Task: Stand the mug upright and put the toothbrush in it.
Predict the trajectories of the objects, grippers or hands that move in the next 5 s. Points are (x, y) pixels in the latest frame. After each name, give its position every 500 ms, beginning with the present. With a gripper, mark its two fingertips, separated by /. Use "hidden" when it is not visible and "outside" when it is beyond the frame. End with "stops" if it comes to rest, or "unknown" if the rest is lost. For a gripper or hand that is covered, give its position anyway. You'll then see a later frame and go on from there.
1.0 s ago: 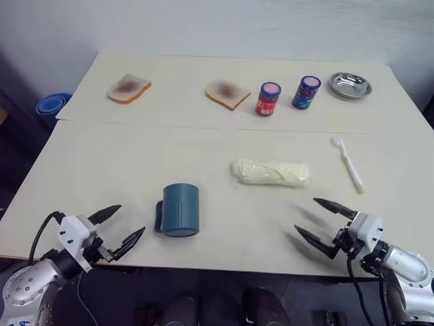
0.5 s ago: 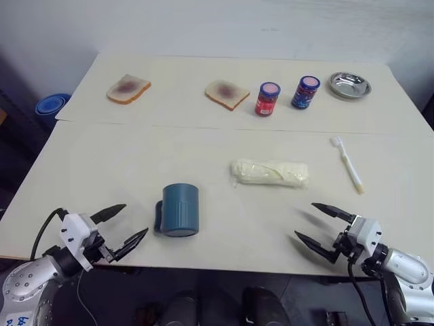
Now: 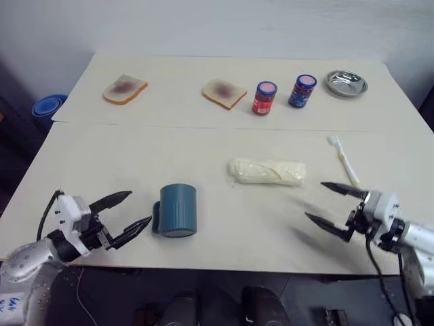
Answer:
blue mug: (178, 210) (178, 210) (178, 210) (178, 210) (178, 210) (178, 210) (189, 208) (197, 211) (238, 169) (249, 168) (247, 174)
plastic-wrapped cream roll: (270, 173) (271, 172) (313, 153) (416, 187) (418, 194) stops
left gripper: (132, 192)/(152, 217) (155, 185)/(167, 218) (157, 170)/(172, 201) (172, 170)/(183, 200) (114, 187)/(132, 202) (117, 217)/(121, 219) (174, 200)/(175, 203) (186, 201)/(185, 207) (224, 145)/(226, 149) (215, 150)/(218, 164) (190, 162)/(196, 188)
right gripper: (320, 183)/(304, 213) (275, 160)/(269, 180) (315, 157)/(313, 159) (414, 188)/(413, 191) (389, 156)/(363, 184) (288, 193)/(281, 234) (287, 193)/(279, 233) (283, 183)/(272, 222) (288, 187)/(274, 225) (321, 196)/(303, 230) (357, 210)/(334, 239)

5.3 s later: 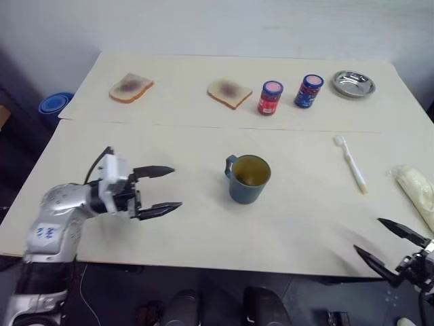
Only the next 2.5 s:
white and yellow toothbrush: (349, 164) (349, 164) (348, 162) (324, 157) (270, 147) (244, 153)
left gripper: (175, 170)/(182, 203) (171, 183)/(178, 216) (179, 183)/(186, 218) (183, 182)/(190, 218) (182, 180)/(190, 214) (178, 179)/(187, 212)
right gripper: (378, 218)/(353, 245) (366, 177)/(348, 190) (346, 160)/(340, 165) (324, 157)/(322, 162) (272, 146)/(268, 155) (257, 147)/(251, 166)

